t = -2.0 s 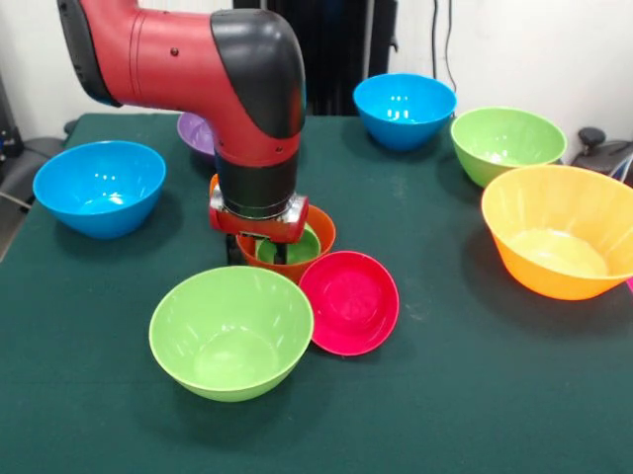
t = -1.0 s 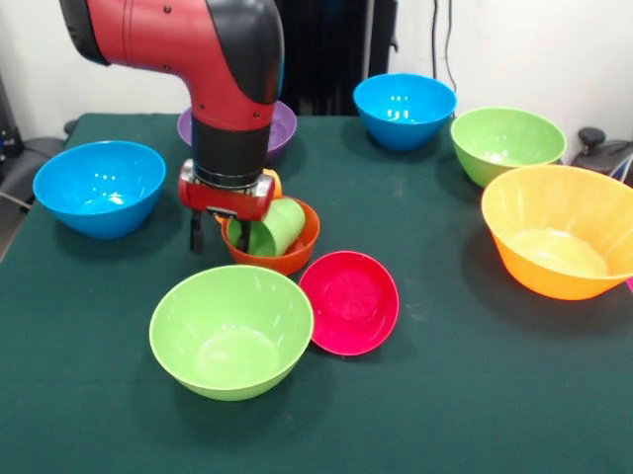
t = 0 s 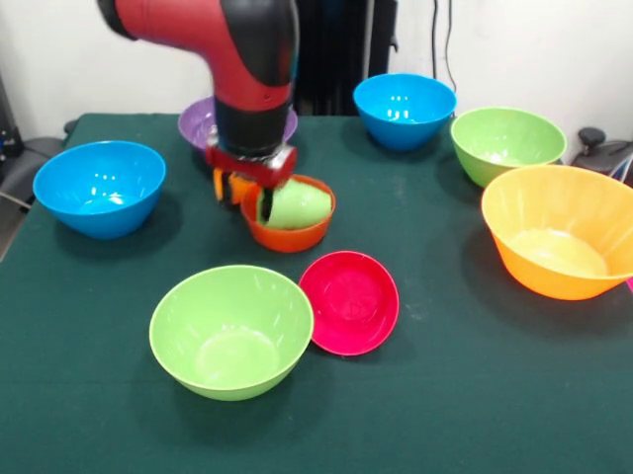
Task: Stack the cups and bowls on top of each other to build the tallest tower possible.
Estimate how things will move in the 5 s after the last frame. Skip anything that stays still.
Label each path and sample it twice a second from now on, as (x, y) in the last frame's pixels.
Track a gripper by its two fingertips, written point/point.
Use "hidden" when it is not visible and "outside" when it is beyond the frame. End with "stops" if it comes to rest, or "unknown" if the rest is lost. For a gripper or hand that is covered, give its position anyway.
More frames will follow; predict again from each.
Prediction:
green cup: (293, 204) (294, 183) (290, 184) (289, 185) (288, 186) (287, 187) stops
small orange bowl: (288, 213) (295, 199) (295, 199) (295, 199) (294, 201) (292, 202) stops
orange cup: (245, 178) (265, 154) (265, 154) (265, 154) (259, 153) (254, 153) (252, 153) (248, 151) stops
purple bowl: (237, 127) (241, 111) stops
gripper: (261, 221)/(233, 211) (320, 125)/(294, 115) (338, 97)/(311, 87) (335, 110)/(309, 99) (318, 158)/(293, 148) (309, 188)/(285, 179) (309, 188)/(284, 179) (297, 170)/(272, 159) (286, 124)/(259, 112) (249, 137)/(222, 124) (249, 177)/(223, 165)

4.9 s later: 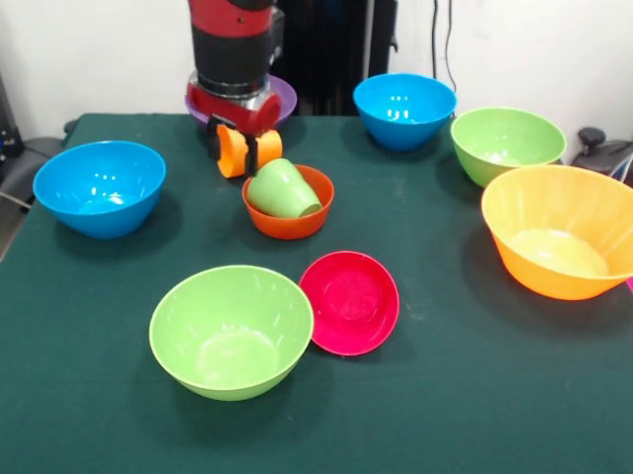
green cup: (283, 189) (285, 189) (285, 189) (280, 189) (278, 184) (286, 188) (286, 200) (286, 205) stops
gripper: (247, 176)/(221, 164) (295, 174)/(270, 160) (314, 153)/(288, 140) (275, 185)/(254, 171) (260, 189)/(239, 175) (271, 189)/(249, 175) (285, 189)/(262, 176) (286, 183)/(261, 170) (295, 138)/(268, 125) (291, 145)/(261, 133) (276, 176)/(245, 166)

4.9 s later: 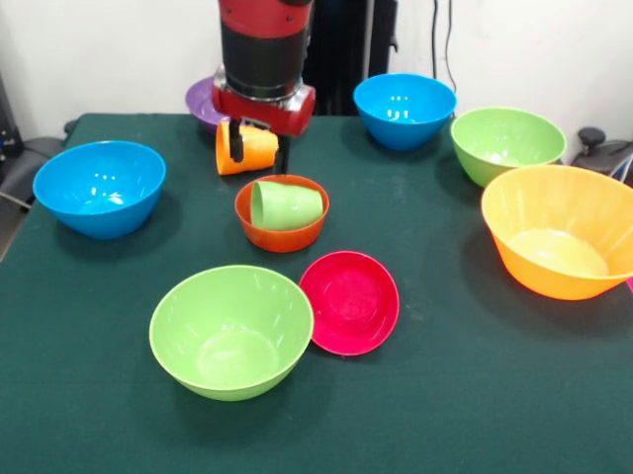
green cup: (286, 205) (286, 205) (290, 205) (295, 207) (294, 203) (285, 187) (279, 134) (293, 115) (306, 162) (273, 164) (234, 153)
small orange bowl: (282, 213) (282, 213) (290, 213) (298, 215) (296, 213) (295, 212) (295, 212) (295, 212) (295, 212) (287, 207) (263, 200)
gripper: (278, 172)/(246, 162) (283, 198)/(251, 190) (312, 217)/(280, 212) (329, 222)/(297, 218) (314, 220)/(313, 220) (313, 212)/(312, 211) (310, 158)/(310, 158) (328, 126)/(328, 126) (331, 177)/(331, 177) (291, 180)/(291, 180) (242, 163)/(242, 163)

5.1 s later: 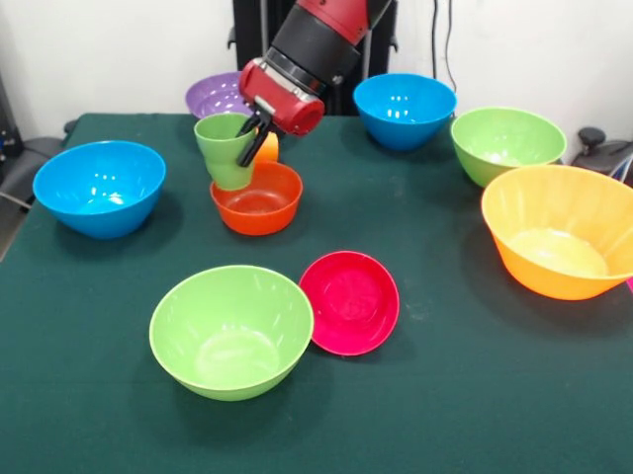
green cup: (226, 150) (224, 155) (213, 161) (206, 171) (208, 173) (211, 176) (231, 179) (236, 179) (231, 173) (217, 156) (219, 160)
small orange bowl: (256, 199) (249, 197) (231, 194) (222, 193) (222, 193) (224, 198) (232, 204) (234, 204) (232, 199) (211, 183) (210, 185)
gripper: (238, 162)/(238, 162) (241, 169)/(241, 169) (221, 172)/(221, 172) (219, 192)/(219, 192) (221, 196)/(221, 196) (233, 207)/(218, 192) (255, 216)/(238, 198) (257, 217)/(241, 198) (244, 194)/(243, 193) (227, 182)/(227, 182) (236, 189)/(236, 189)

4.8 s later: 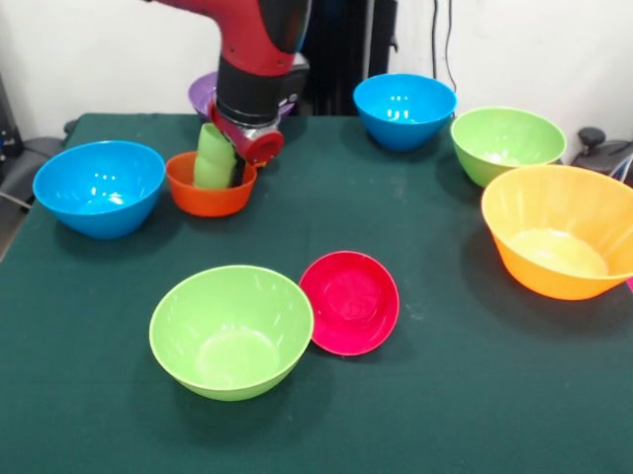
green cup: (220, 158) (219, 166) (224, 175) (245, 180) (267, 181) (273, 181) stops
small orange bowl: (211, 184) (209, 188) (225, 197) (250, 202) (263, 202) stops
gripper: (231, 185)/(231, 185) (236, 191)/(236, 191) (247, 197)/(241, 192) (280, 204)/(258, 191) (306, 190)/(281, 178) (329, 138)/(301, 125) (303, 39)/(273, 21) outside (299, 87)/(267, 81) (356, 172)/(324, 164) (391, 201)/(359, 193)

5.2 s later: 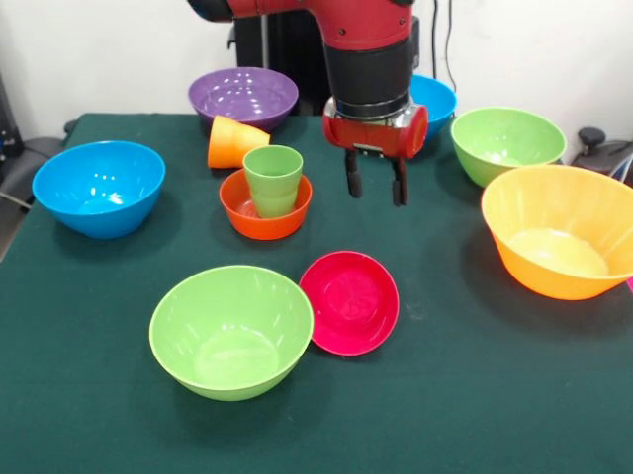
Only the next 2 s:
small pink bowl: (348, 303) (348, 303) (351, 296) (356, 275) (359, 269)
gripper: (397, 206)/(365, 199) (393, 241)/(360, 233) (388, 265)/(353, 257) (409, 255)/(371, 248) (422, 252)/(383, 245)

